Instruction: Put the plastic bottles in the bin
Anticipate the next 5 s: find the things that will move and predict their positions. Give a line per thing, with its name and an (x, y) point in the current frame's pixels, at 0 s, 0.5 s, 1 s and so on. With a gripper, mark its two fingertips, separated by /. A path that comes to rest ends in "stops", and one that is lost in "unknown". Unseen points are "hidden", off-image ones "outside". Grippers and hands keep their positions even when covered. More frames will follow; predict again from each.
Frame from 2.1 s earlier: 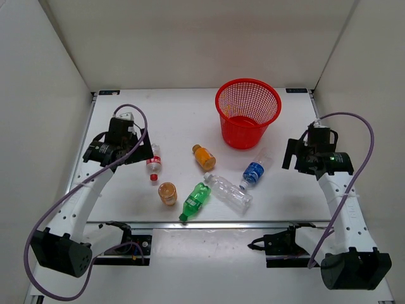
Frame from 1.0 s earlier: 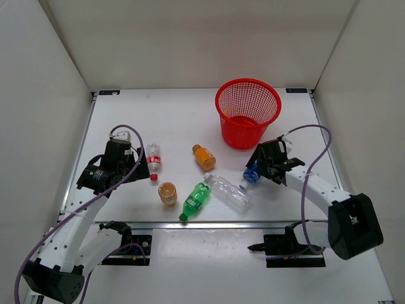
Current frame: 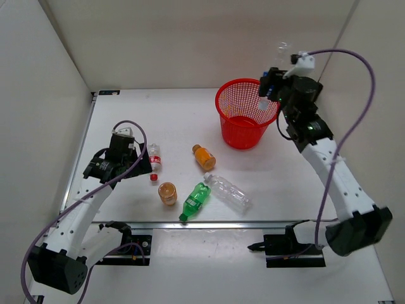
clear bottle with blue label: (273, 76) (248, 101) (243, 118) stops
clear bottle with red label: (154, 161) (154, 161) (154, 161) (163, 159) (191, 154) (201, 158) (204, 163) (214, 149) (236, 117) (248, 111) (252, 120)
robot's left gripper: (126, 172)/(148, 167) (132, 170)/(153, 164) (142, 166)/(162, 160) (148, 163)/(162, 159) (185, 135)/(196, 138) (200, 162)/(204, 167) (205, 168)/(209, 171) (206, 164)/(212, 167) (176, 143)/(194, 143) (148, 169)/(170, 168) (153, 174)/(174, 177)
robot's right gripper: (262, 79)/(279, 79) (239, 97)/(262, 93) (267, 93)/(294, 92) (264, 123)/(289, 122) (219, 139)/(236, 130) (201, 151)/(213, 141) (201, 148)/(208, 145) (210, 140)/(218, 138) (242, 83)/(256, 81) (244, 93)/(261, 92) (244, 89)/(269, 86)

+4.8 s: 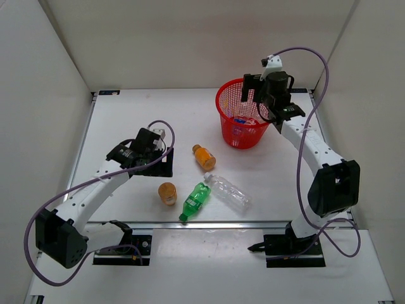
wide amber bottle: (168, 194) (168, 194) (168, 194) (168, 194) (183, 161) (226, 117) (250, 107) (245, 124) (247, 129) stops
green soda bottle: (195, 201) (195, 201) (195, 201) (195, 201) (195, 201) (195, 201) (195, 201) (195, 201) (192, 198) (192, 168) (217, 110)
robot's left gripper: (150, 172)/(171, 174) (144, 174)/(166, 176) (104, 184)/(128, 177) (99, 187)/(123, 179) (103, 185)/(127, 178) (147, 176)/(169, 177) (181, 187)/(198, 196) (185, 197)/(200, 209) (186, 199)/(198, 207) (178, 172)/(191, 180) (224, 85)/(240, 88)
robot's right gripper: (243, 89)/(267, 87) (230, 112)/(255, 101) (183, 201)/(193, 179) (169, 208)/(177, 188) (164, 193)/(171, 180) (239, 92)/(255, 89) (240, 104)/(261, 103) (272, 101)/(296, 103) (285, 146)/(307, 154) (283, 153)/(305, 161) (276, 158)/(298, 164)

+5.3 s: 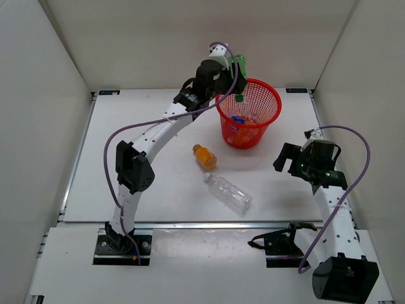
green soda bottle: (239, 77) (235, 101) (231, 117) stops
large clear unlabelled bottle: (228, 191) (228, 191) (228, 191) (226, 185) (230, 130) (239, 120) (247, 110) stops
small orange juice bottle: (204, 157) (204, 157) (204, 157) (204, 157) (204, 157) (204, 157) (204, 157) (205, 157) (205, 156) (213, 116) (240, 73)
robot's left gripper: (232, 81)/(247, 82) (223, 93)/(244, 97) (157, 167)/(178, 169) (142, 190)/(162, 187) (144, 189)/(164, 186) (147, 188)/(167, 183) (157, 176)/(177, 172) (184, 159)/(201, 150) (197, 161)/(213, 153) (196, 148)/(210, 143) (251, 57)/(264, 54)
robot's right gripper: (275, 163)/(297, 168) (248, 176)/(268, 171) (223, 197)/(239, 185) (224, 199)/(231, 193) (228, 124)/(238, 116) (250, 100)/(263, 96) (248, 103)/(270, 93) (272, 123)/(299, 120) (292, 139)/(320, 142) (294, 146)/(322, 149) (293, 149)/(320, 153)

